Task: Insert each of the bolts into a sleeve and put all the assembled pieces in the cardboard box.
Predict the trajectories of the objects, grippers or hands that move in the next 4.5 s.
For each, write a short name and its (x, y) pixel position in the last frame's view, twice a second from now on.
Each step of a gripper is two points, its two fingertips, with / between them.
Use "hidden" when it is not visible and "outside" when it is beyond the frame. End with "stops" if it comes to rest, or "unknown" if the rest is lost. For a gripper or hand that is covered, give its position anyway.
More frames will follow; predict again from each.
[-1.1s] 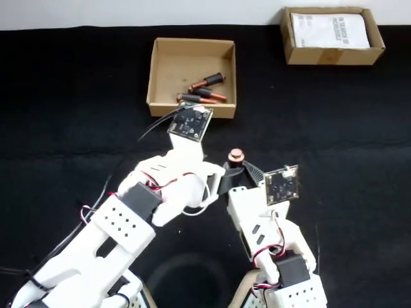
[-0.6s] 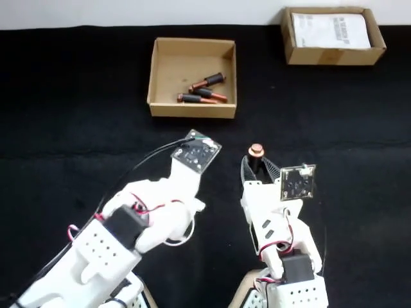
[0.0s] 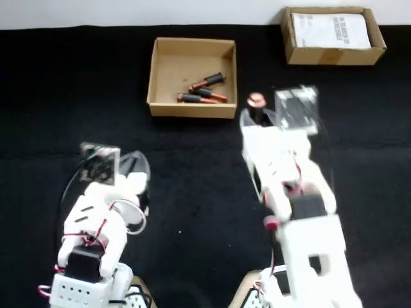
copper bolt with black sleeve: (256, 108) hidden hidden hidden hidden (214, 87) stops
left gripper: (139, 151)/(136, 151) (118, 146)/(114, 146) (115, 156)/(112, 156) (116, 158)/(113, 158) (118, 159)/(114, 159) (121, 163)/(117, 163) (119, 175)/(115, 175) (116, 188)/(113, 188) (116, 193)/(112, 193) (116, 193)/(112, 193)
right gripper: (245, 110)/(263, 110) (216, 87)/(228, 78) (211, 94)/(213, 81) (206, 95)/(212, 76) (217, 78)/(237, 73) (277, 130)/(301, 128) (270, 158)/(287, 157) (262, 186)/(273, 185) (269, 205)/(276, 205) (286, 219)/(292, 219)

